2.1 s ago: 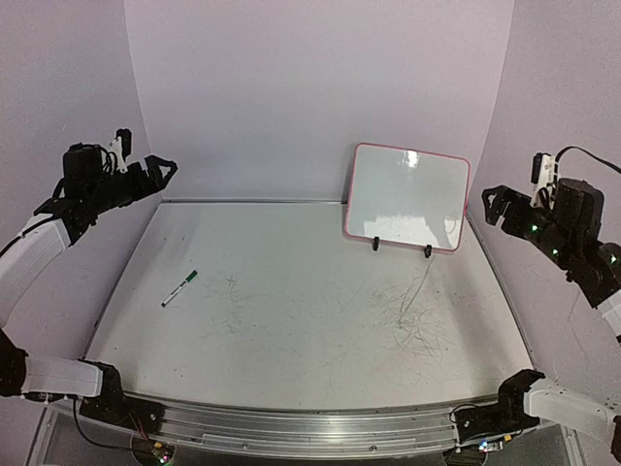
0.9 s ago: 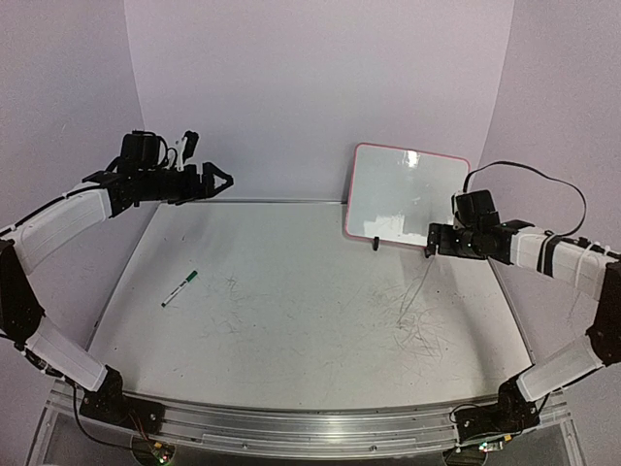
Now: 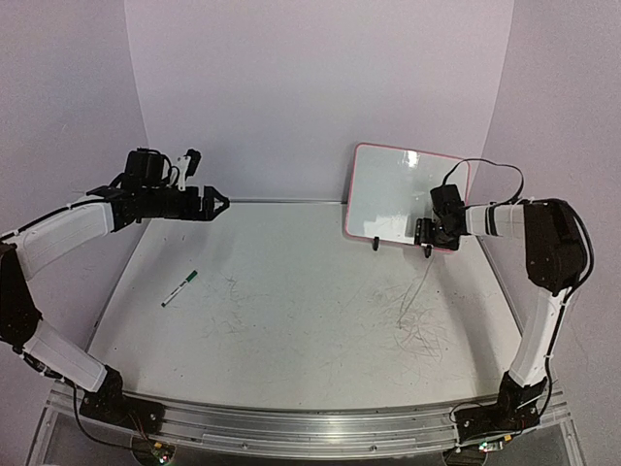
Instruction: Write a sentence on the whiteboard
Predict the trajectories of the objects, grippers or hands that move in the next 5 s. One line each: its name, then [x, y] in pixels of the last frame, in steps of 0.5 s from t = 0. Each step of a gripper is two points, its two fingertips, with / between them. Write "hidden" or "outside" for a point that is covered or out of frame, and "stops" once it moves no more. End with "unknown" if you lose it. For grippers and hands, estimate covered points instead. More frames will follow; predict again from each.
pink-framed whiteboard: [407, 197] [407, 197] [406, 197] [398, 208] [374, 239] [369, 255] stops
left gripper: [229, 204]/[228, 201] [230, 203]/[229, 200] [230, 204]/[229, 201] [230, 204]/[230, 201] [232, 205]/[231, 202] [232, 212]/[231, 209] [235, 229]/[234, 225] [250, 257]/[250, 252] [242, 275]/[242, 269] [195, 275]/[189, 269] [195, 282]/[185, 277]
right gripper: [415, 243]/[422, 237] [419, 256]/[429, 250] [420, 255]/[428, 251] [412, 270]/[419, 266] [398, 311]/[405, 305] [395, 328]/[400, 320] [386, 319]/[387, 309] [381, 288]/[381, 279] [375, 262]/[375, 255] [370, 251]/[371, 246] [376, 258]/[377, 253]

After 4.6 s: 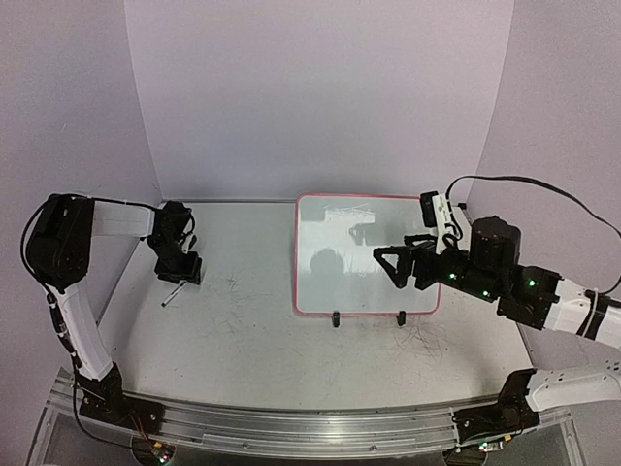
white marker: [180, 289] [181, 290] [183, 290] [185, 289] [187, 288] [187, 288] [188, 288] [192, 289] [234, 266] [290, 241] [312, 240]
green marker cap: hidden hidden hidden hidden [195, 274] [195, 274] [195, 274] hidden [270, 214] [286, 212] [304, 211]
left gripper: [198, 283]/[186, 276] [194, 282]/[184, 277] [195, 273]/[188, 269] [204, 252]/[199, 249] [211, 238]/[207, 234] [204, 259]/[196, 255] [199, 275]/[189, 272] [200, 276]/[193, 274] [238, 248]/[235, 244] [290, 218]/[288, 214] [309, 216]/[307, 212]
right gripper: [374, 255]/[375, 250] [377, 259]/[378, 254] [378, 261]/[379, 256] [375, 262]/[377, 257] [371, 263]/[373, 257] [363, 263]/[365, 257] [357, 263]/[359, 257] [356, 264]/[358, 259] [329, 262]/[330, 257] [302, 246]/[306, 240] [299, 236]/[305, 231]

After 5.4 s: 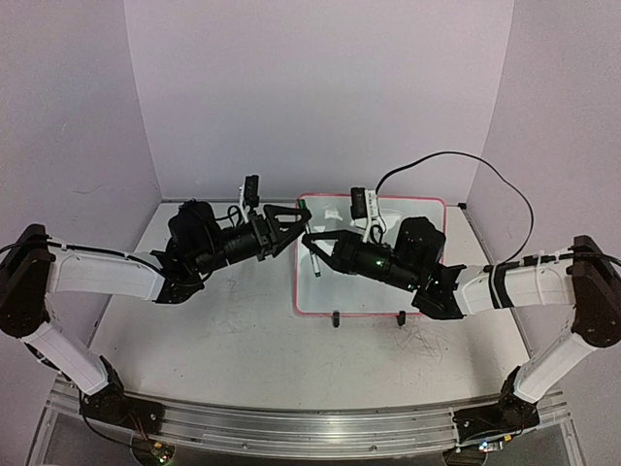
white marker: [310, 242] [307, 266] [304, 293] [320, 295] [327, 281] [328, 287] [323, 299] [313, 311] [310, 315] [308, 301] [318, 252]
green marker cap: [303, 211] [266, 198] [226, 183] [222, 240] [238, 298] [248, 300] stops
left gripper: [310, 216]/[307, 212] [271, 198]/[267, 194] [229, 178]/[225, 174] [225, 237]/[221, 234] [241, 299]/[235, 296] [258, 274]/[254, 270] [274, 265]/[274, 258] [293, 294]/[294, 286] [296, 306]/[297, 302] [295, 297]/[296, 293] [307, 251]/[307, 247]
right gripper: [302, 241]/[306, 236] [299, 267]/[303, 262] [295, 294]/[299, 290] [311, 296]/[315, 292] [318, 283]/[322, 279] [319, 290]/[323, 285] [313, 302]/[317, 297] [304, 314]/[308, 308] [302, 317]/[306, 312] [325, 305]/[330, 299] [339, 262]/[342, 257]

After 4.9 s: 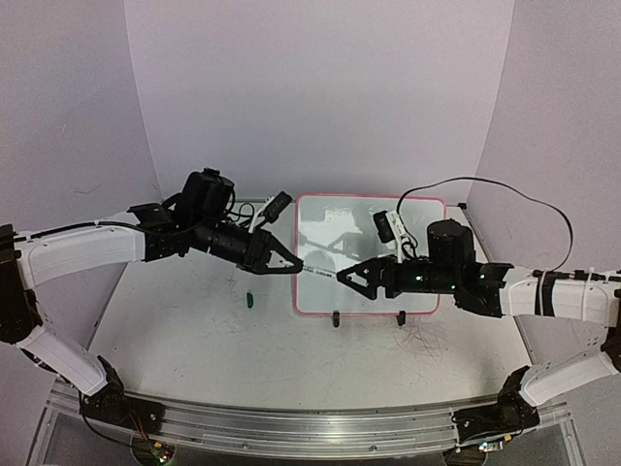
white marker: [313, 270] [328, 225] [337, 216] [336, 218] [334, 241] [335, 243] [336, 245] [336, 245] [340, 243] [377, 237] [401, 234]
left gripper: [302, 268]/[303, 264] [316, 227]/[316, 221] [325, 219]/[325, 213] [323, 222]/[323, 217] [322, 244]/[322, 238] [323, 246]/[323, 241] [324, 249]/[324, 243] [324, 249]/[324, 243] [304, 245]/[307, 234] [289, 229]/[291, 220] [291, 222]/[290, 216]
right gripper: [337, 278]/[341, 273] [340, 237]/[342, 229] [334, 221]/[339, 209] [330, 227]/[332, 220] [330, 235]/[336, 232] [329, 240]/[332, 242] [330, 242]/[333, 244] [330, 243]/[333, 244] [334, 241]/[337, 242] [370, 236]/[373, 233] [394, 233]/[397, 229]

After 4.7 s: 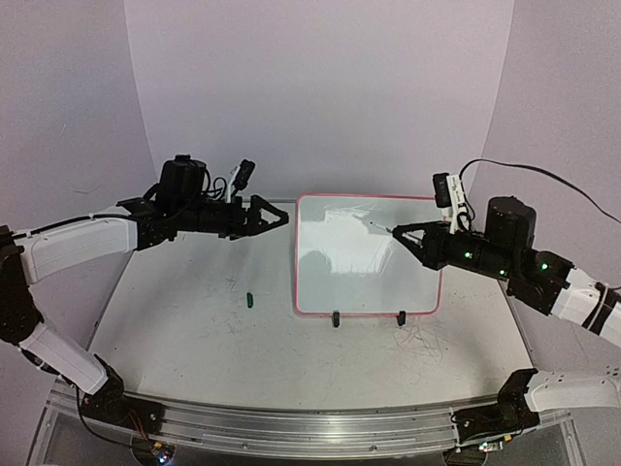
white marker: [399, 234] [403, 233] [406, 233] [402, 238] [390, 243] [362, 235] [343, 232] [328, 230] [331, 238] [335, 245] [333, 242]
left gripper: [288, 220]/[287, 215] [293, 222]/[292, 217] [297, 225]/[296, 219] [301, 233]/[299, 229] [302, 234]/[300, 230] [304, 222]/[302, 219] [301, 225]/[300, 221] [299, 226]/[298, 223] stops
right gripper: [392, 233]/[395, 229] [396, 232]/[398, 229] [398, 232]/[401, 228] [393, 237]/[396, 233] [382, 241]/[385, 237] [353, 233]/[356, 229] [333, 229]/[337, 225] [318, 227]/[322, 223] [321, 235]/[325, 231] [325, 242]/[329, 238] [324, 239]/[328, 235]

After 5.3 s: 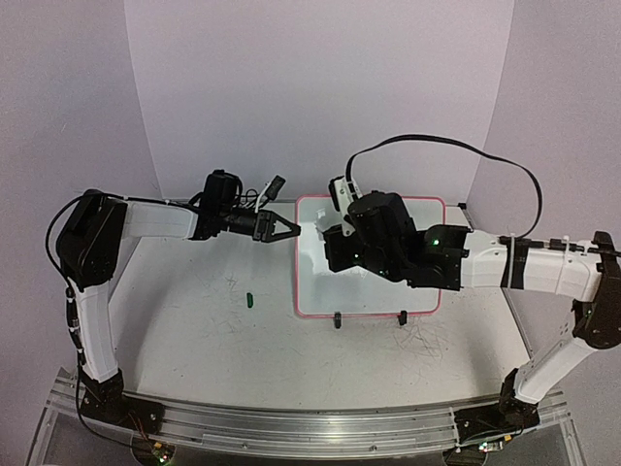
white marker: [332, 240] [322, 231] [315, 233] [314, 229] [314, 227] [314, 224] [315, 226] [315, 228] [321, 227] [325, 221] [326, 221]
right gripper: [323, 236]/[327, 232] [311, 227]/[316, 223] [305, 229]/[310, 225] [305, 225]/[310, 222] [305, 223]/[310, 219] [305, 220]/[310, 216] [305, 222]/[310, 218] [306, 225]/[310, 221] [311, 224]/[316, 220] [316, 217]/[320, 214] [316, 217]/[321, 214]

